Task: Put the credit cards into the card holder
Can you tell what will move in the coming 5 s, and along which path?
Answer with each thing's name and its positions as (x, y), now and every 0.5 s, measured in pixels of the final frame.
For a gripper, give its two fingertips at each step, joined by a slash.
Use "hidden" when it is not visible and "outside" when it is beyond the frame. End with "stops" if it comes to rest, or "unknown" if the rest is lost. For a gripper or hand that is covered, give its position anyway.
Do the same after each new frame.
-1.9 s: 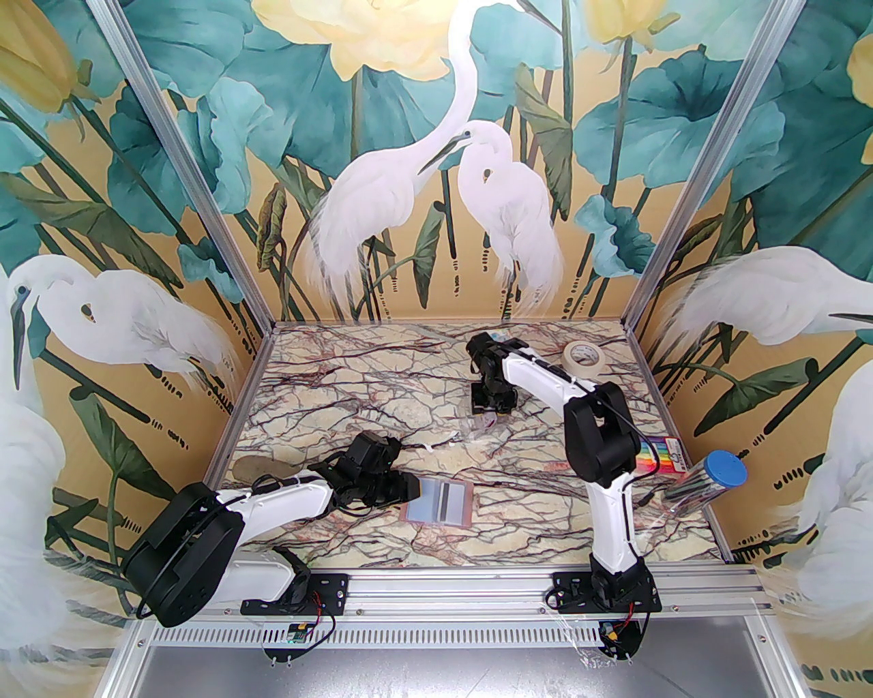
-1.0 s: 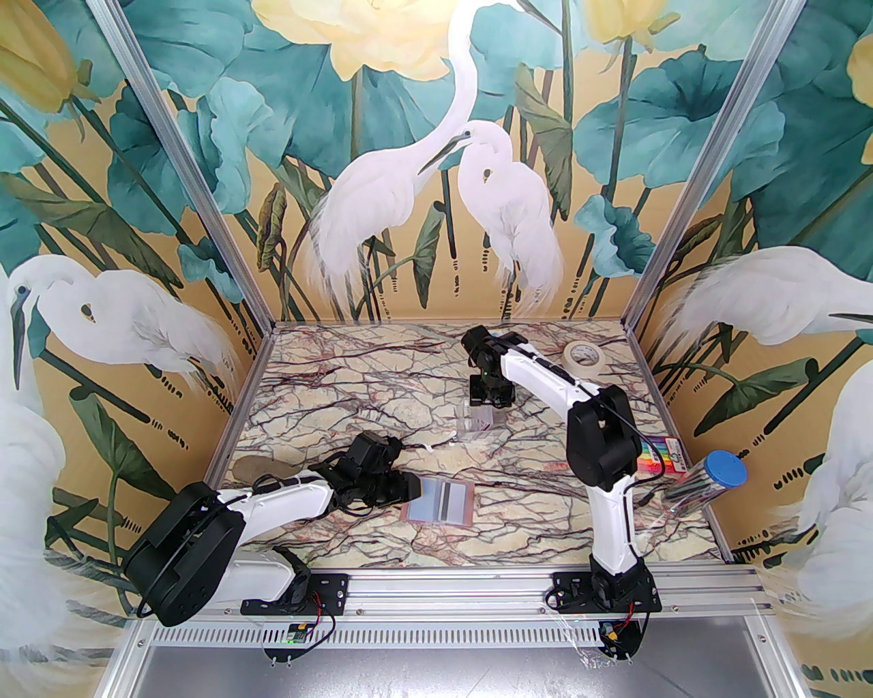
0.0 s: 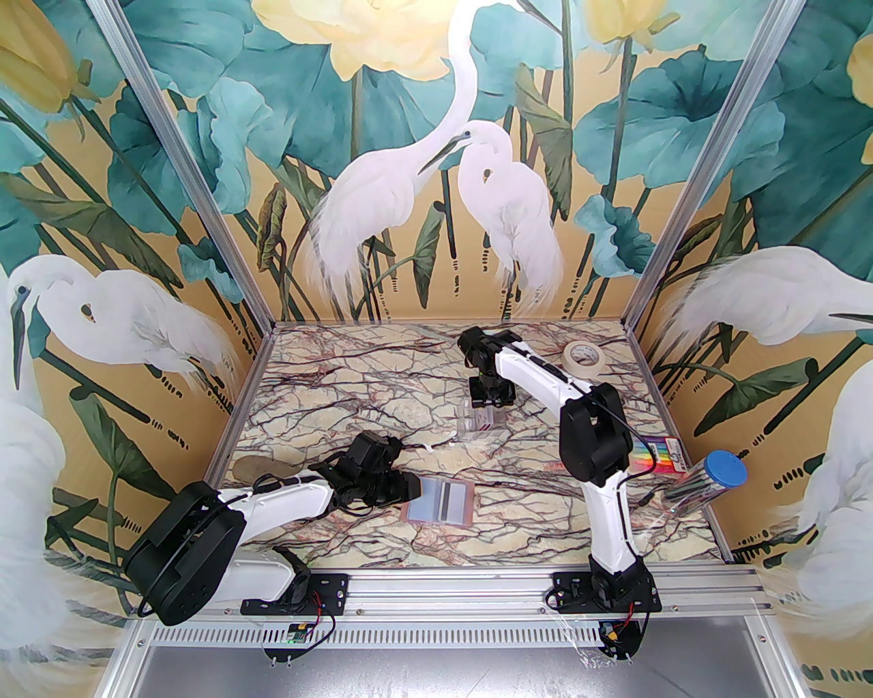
white patterned credit card: (484, 414) (487, 414) (487, 415) (487, 416) (467, 422) (448, 429) (437, 435) (433, 440) (433, 451) (430, 457) (428, 458)
left gripper: (417, 493)/(417, 489) (417, 493)/(417, 489) (417, 491)/(417, 487) (416, 489)/(416, 485) (423, 468)/(422, 465) (426, 454)/(422, 449) (425, 449)/(417, 441) (424, 450)/(415, 440) (424, 459)/(416, 449) (422, 464)/(414, 455) (420, 465)/(413, 457)
right gripper: (482, 406)/(496, 406) (487, 405)/(492, 405) (487, 405)/(492, 405) (487, 406)/(491, 406) (469, 416)/(471, 418) (452, 425)/(454, 426) (442, 430)/(444, 428) (439, 436)/(442, 431) (445, 453)/(447, 444) (447, 463)/(448, 452) (443, 466)/(446, 455)

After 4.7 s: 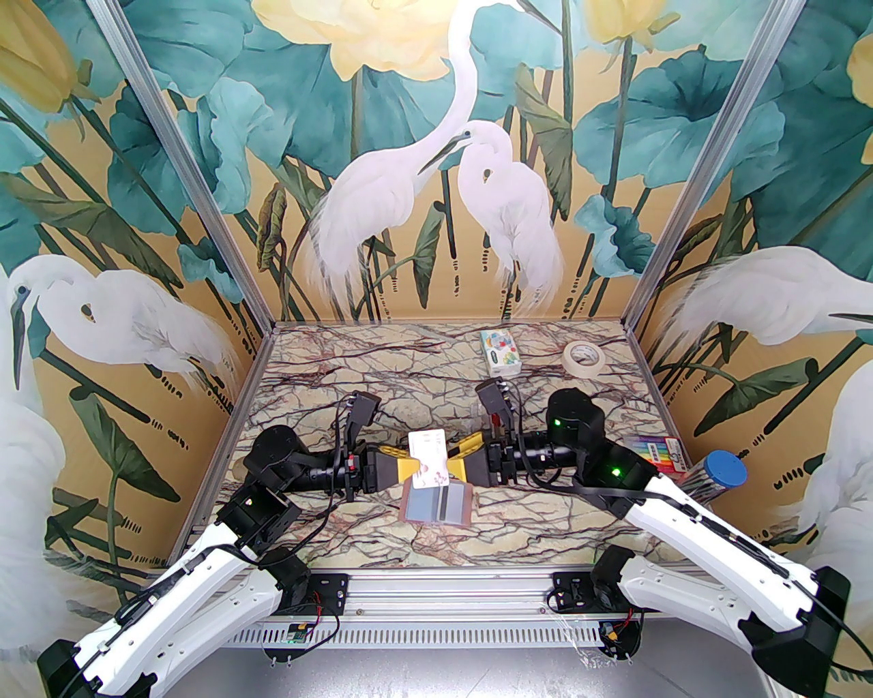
white patterned credit card: (428, 458) (429, 458) (431, 459) (431, 461) (431, 461) (439, 466) (448, 475) (451, 486) (449, 489) stops
left gripper: (420, 465)/(413, 457) (421, 464)/(414, 456) (423, 464)/(417, 456) (423, 465)/(417, 457) (423, 465)/(416, 457) (421, 466)/(416, 458) (418, 471)/(416, 463) (413, 488)/(413, 484) (411, 494)/(411, 490) stops
right gripper: (446, 465)/(447, 454) (442, 465)/(445, 455) (441, 462)/(444, 455) (440, 461)/(443, 457) (439, 462)/(442, 458) (444, 467)/(446, 463) (451, 474)/(452, 471) (454, 484)/(455, 481) stops

